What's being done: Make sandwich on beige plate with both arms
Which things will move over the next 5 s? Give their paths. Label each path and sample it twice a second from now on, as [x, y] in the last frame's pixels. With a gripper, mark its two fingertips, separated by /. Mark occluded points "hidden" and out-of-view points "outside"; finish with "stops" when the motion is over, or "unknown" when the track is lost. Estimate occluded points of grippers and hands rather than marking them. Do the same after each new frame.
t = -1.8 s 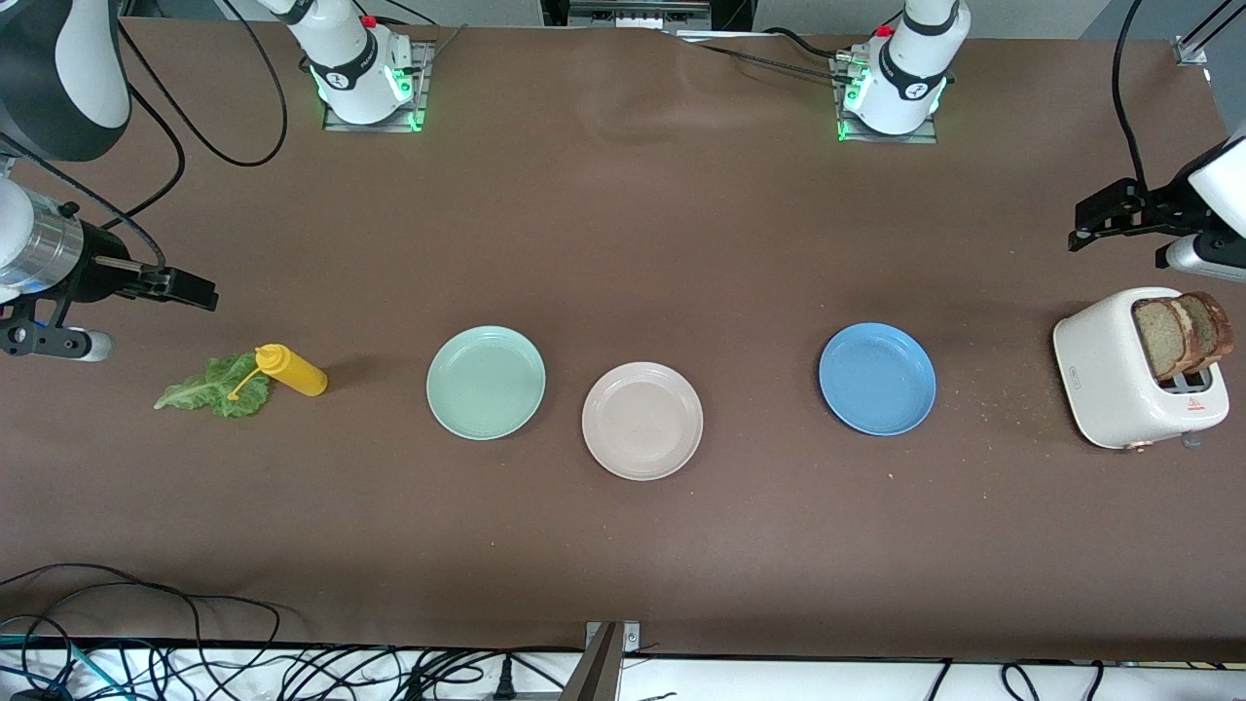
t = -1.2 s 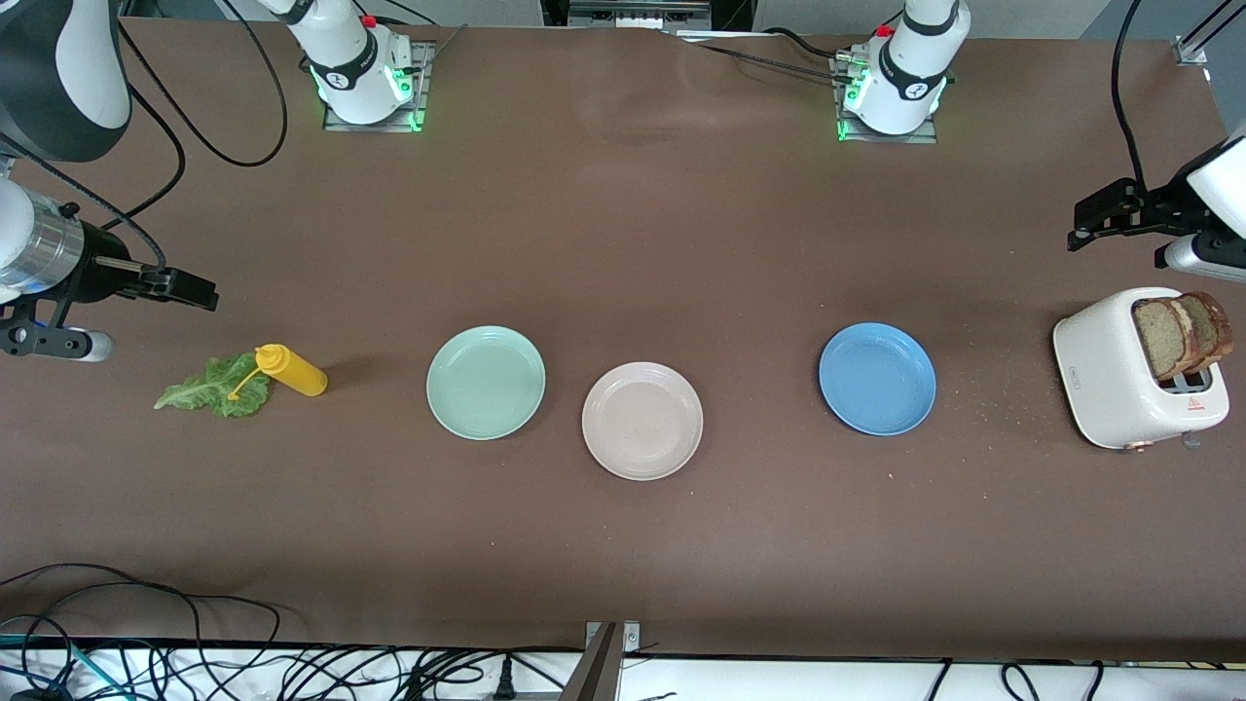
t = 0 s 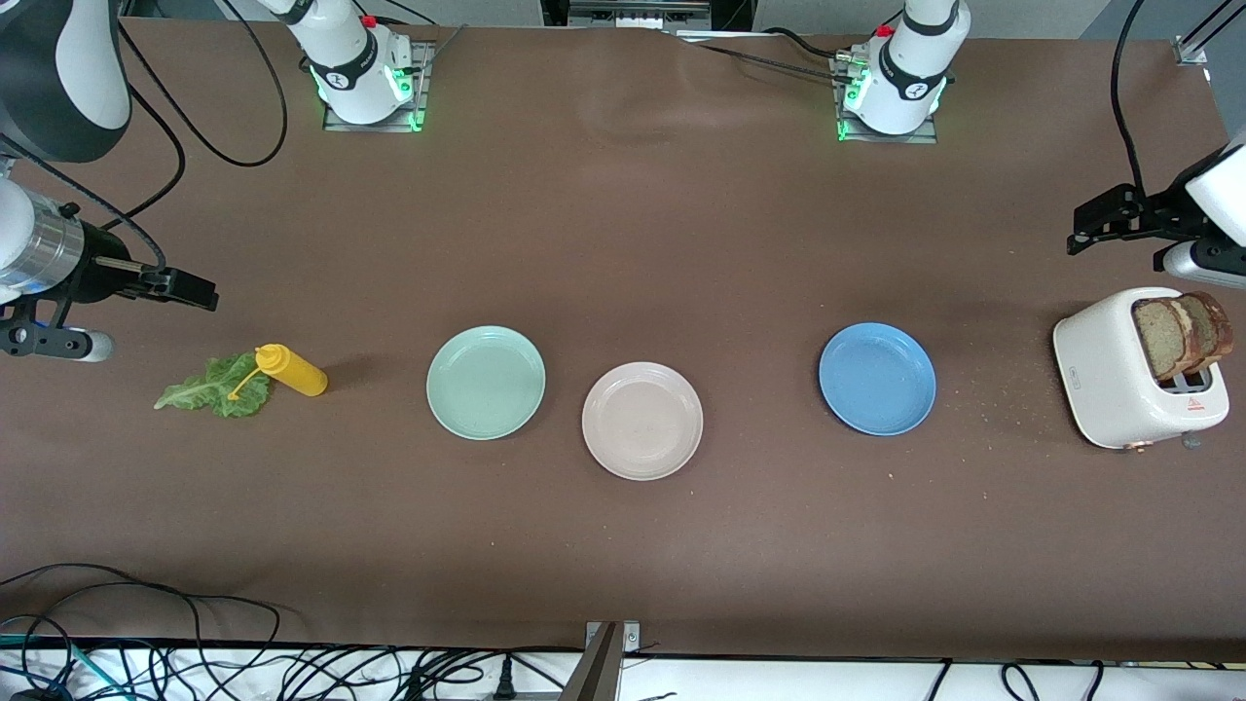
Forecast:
light brown bread slice: [1156, 341] [1156, 341] [1156, 341] [1156, 341] [1156, 341] [1156, 341] [1157, 341] [1158, 341] [1159, 341] [1160, 341] [1099, 343]
robot's left gripper: [1073, 246]/[1153, 261] [1115, 265]/[1191, 272] [1166, 314]/[1238, 311] [1156, 351]/[1223, 348] [1165, 353]/[1230, 349] [1155, 354]/[1222, 347] [1139, 346]/[1203, 339] [1150, 339]/[1194, 334] [1174, 321]/[1183, 320] [1187, 320]/[1193, 319] [1153, 311]/[1158, 311]

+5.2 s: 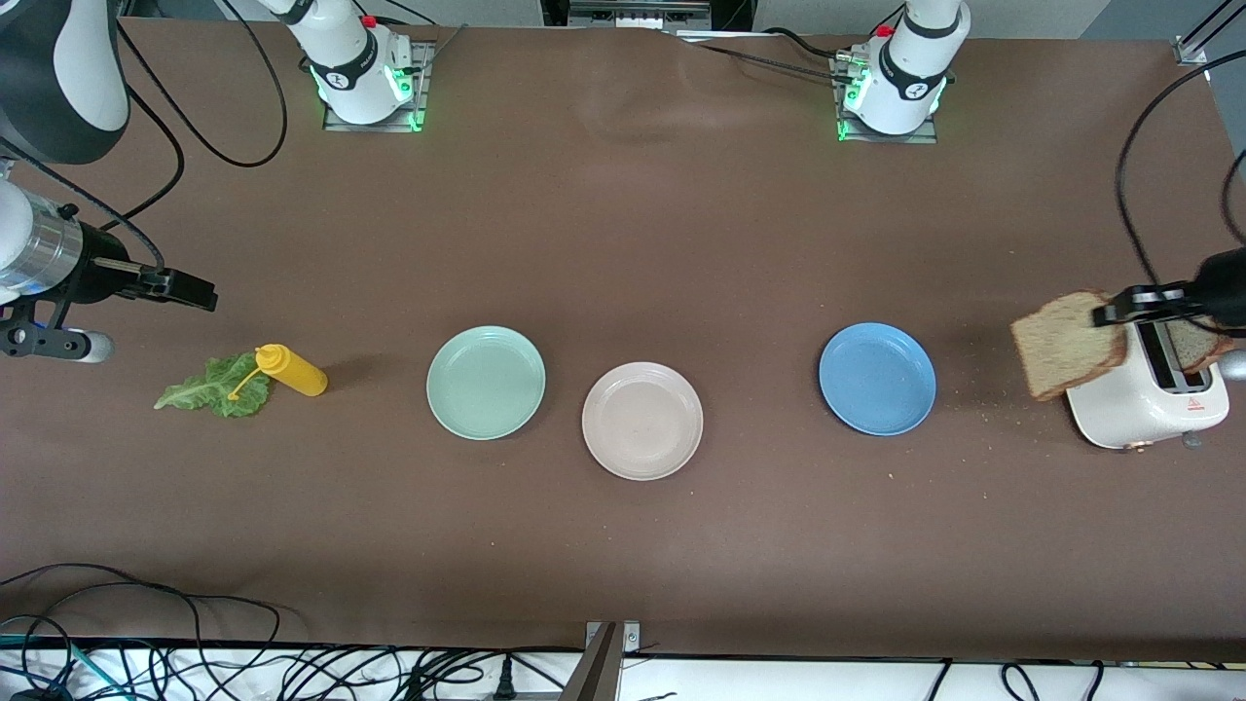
light brown bread slice: [1067, 345] [869, 344] [734, 381] [666, 402] [642, 415] [636, 416] [643, 423] stops
robot's left gripper: [1096, 317]/[1101, 318] [892, 325]/[896, 326] [761, 367]/[764, 367] [691, 390]/[693, 390] [663, 401]/[665, 401] [654, 400]/[658, 400] [662, 407]/[689, 412] [688, 421]/[722, 423] [793, 414]/[841, 416] [878, 387]/[936, 393] [921, 371]/[986, 371]

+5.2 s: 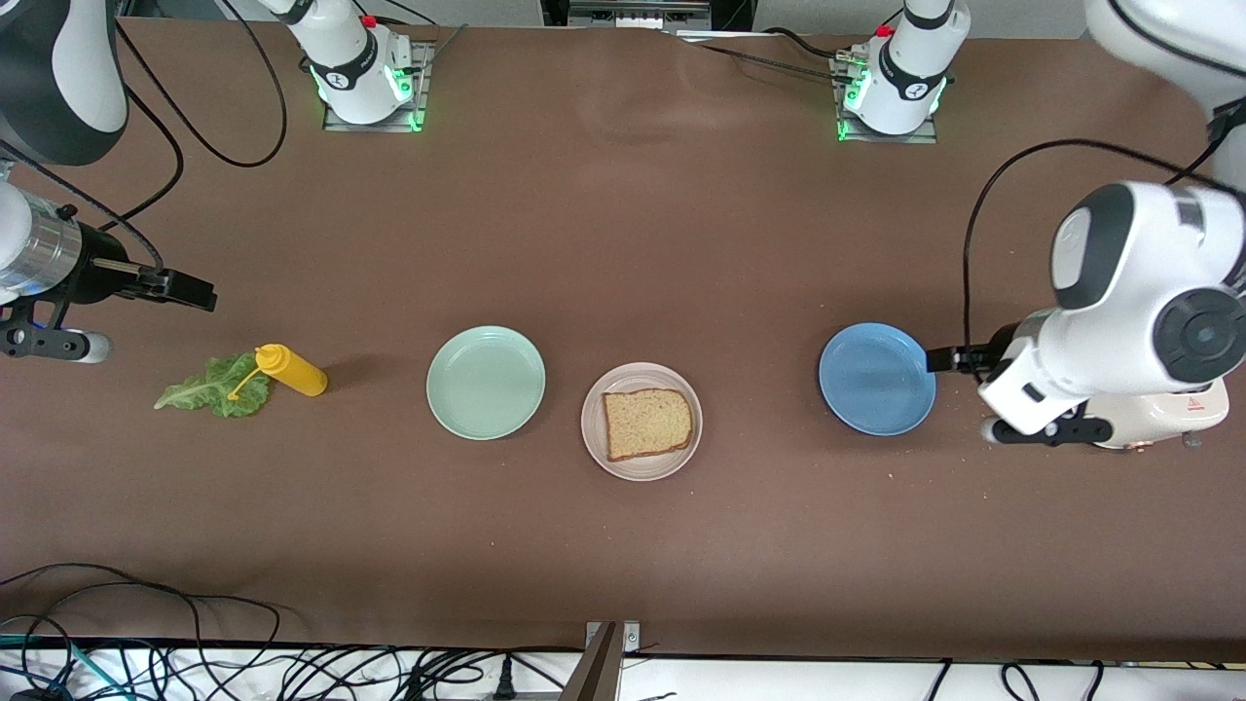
robot's left gripper: [934, 363]/[1000, 362] [984, 314]/[1053, 308] [989, 294]/[1056, 287] [997, 290]/[1063, 282] [1014, 265]/[1085, 259] [1054, 229]/[1129, 230] [1072, 214]/[1152, 217] [1057, 225]/[1137, 233] stops
robot's right gripper: [136, 292]/[208, 303] [136, 292]/[208, 303] [136, 292]/[208, 303] [136, 292]/[208, 303] [136, 292]/[208, 303] [136, 292]/[208, 303] [136, 292]/[208, 303] [125, 292]/[196, 305] [85, 298]/[155, 313] [77, 333]/[142, 342] [108, 361]/[168, 366]

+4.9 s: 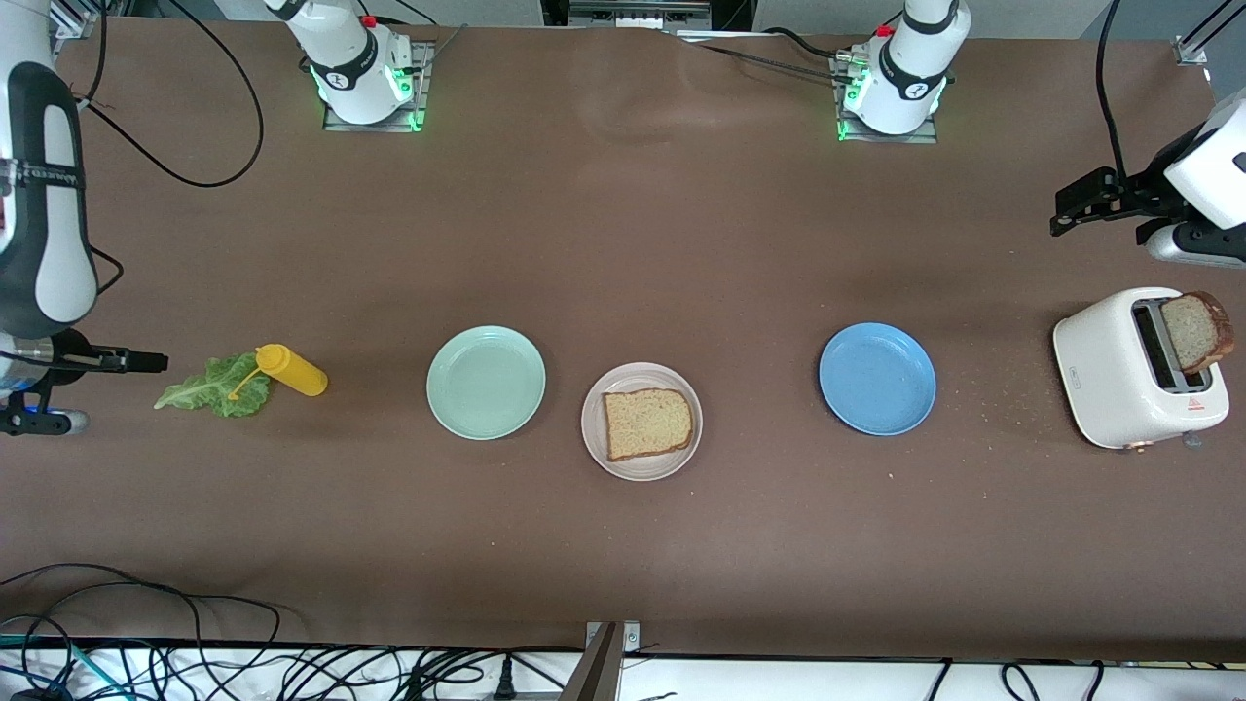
green lettuce leaf: [220, 389] [220, 389] [220, 389] [220, 389] [220, 389] [222, 389] [221, 388] [221, 386] [220, 383] [170, 355] [187, 321]
robot's right gripper: [100, 356]/[161, 361] [125, 371]/[183, 375] [139, 375]/[196, 375] [155, 379]/[210, 378] [170, 377]/[223, 375] [176, 379]/[228, 383] [182, 374]/[226, 399] [191, 382]/[227, 403] [200, 391]/[207, 394] [156, 371]/[161, 372] [158, 331]/[165, 331]

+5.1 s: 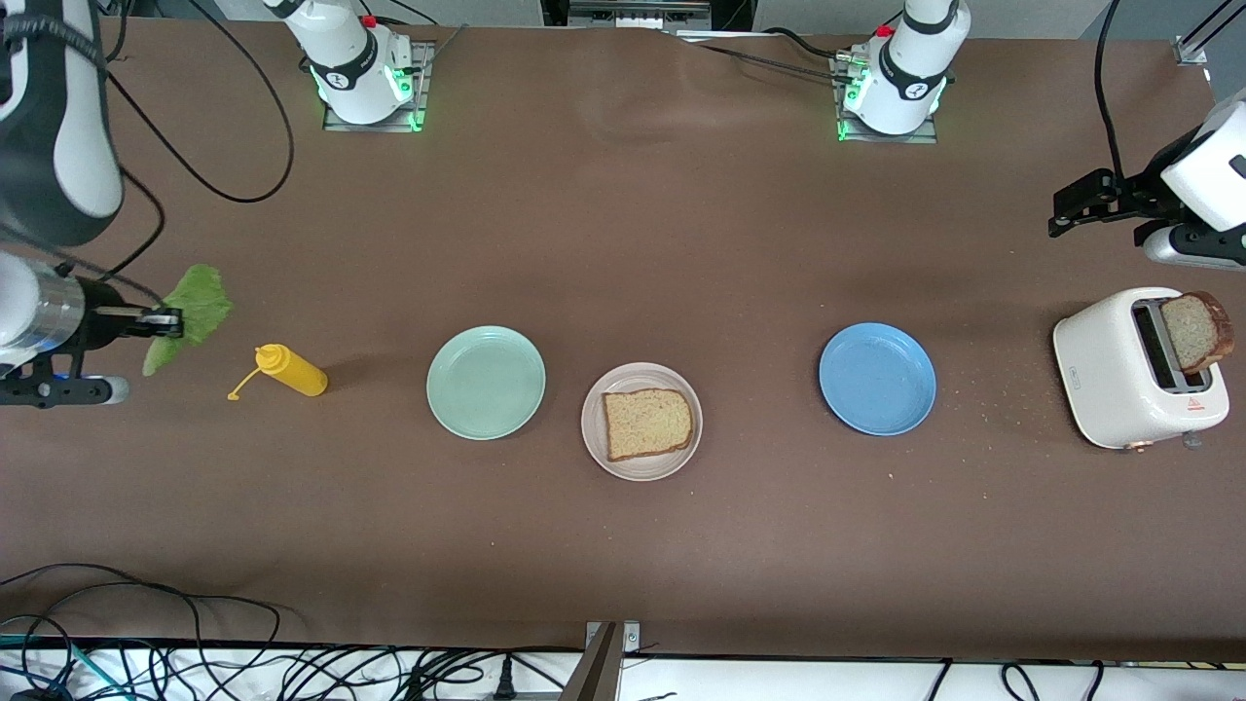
green lettuce leaf: [191, 315] [352, 357] [494, 401] [574, 441] [633, 439] [651, 428] [653, 428] [657, 433] stops
robot's right gripper: [171, 330]/[178, 330] [319, 360]/[325, 361] [481, 413]/[485, 416] [555, 454]/[559, 456] [618, 443]/[621, 446] [630, 431]/[633, 434] [632, 431]/[634, 434] [624, 422]/[639, 441] [617, 421]/[639, 451] [548, 406]/[577, 443] [330, 329]/[381, 356]

